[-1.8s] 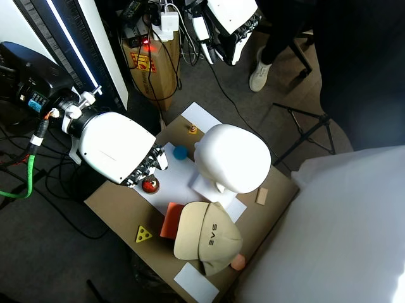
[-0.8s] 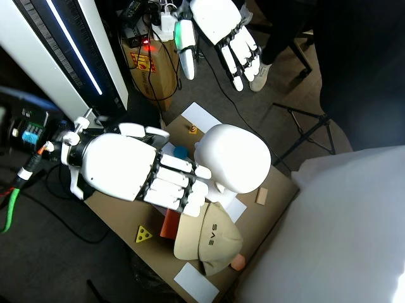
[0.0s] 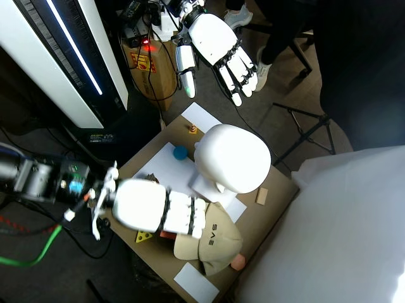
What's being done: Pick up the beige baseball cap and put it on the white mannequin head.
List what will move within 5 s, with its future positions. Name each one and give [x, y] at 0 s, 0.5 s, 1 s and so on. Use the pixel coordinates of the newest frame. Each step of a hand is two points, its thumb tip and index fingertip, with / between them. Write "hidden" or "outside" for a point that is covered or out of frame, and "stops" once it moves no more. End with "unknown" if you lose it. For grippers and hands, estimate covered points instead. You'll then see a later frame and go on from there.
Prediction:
beige baseball cap: [209, 236] [209, 236] [209, 236] [209, 236] [209, 236] [209, 236] [205, 238] [222, 243] [268, 245] [294, 224] [276, 198]
left white robot hand: [177, 205]/[205, 205] [187, 218]/[208, 215] [191, 226]/[210, 226] [194, 227]/[215, 226] [196, 228]/[218, 225] [197, 227]/[214, 225] [202, 231]/[214, 231] [227, 238]/[245, 242] [273, 240]/[295, 242] [283, 207]/[301, 189] [258, 176]/[273, 160]

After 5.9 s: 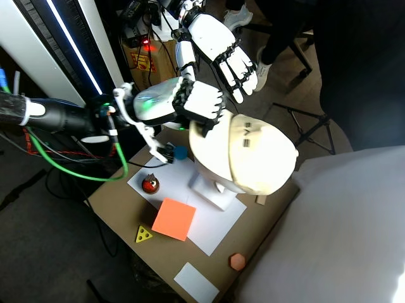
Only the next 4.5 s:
beige baseball cap: [244, 152] [237, 153] [231, 153] [225, 154] stops
left white robot hand: [212, 120]/[223, 107] [206, 122]/[217, 111] [199, 124]/[210, 114] [193, 126]/[203, 118] [193, 126]/[203, 118] [188, 128]/[200, 126] [182, 123]/[199, 120] [174, 96]/[212, 117] [177, 104]/[200, 119] [162, 109]/[172, 119]
right white robot hand: [190, 93]/[241, 103] [189, 94]/[238, 104] [188, 95]/[235, 105] [187, 95]/[232, 107] [189, 97]/[234, 107] [184, 98]/[228, 110] [188, 97]/[232, 107] [188, 92]/[234, 103] [187, 85]/[230, 97] [193, 77]/[218, 73]

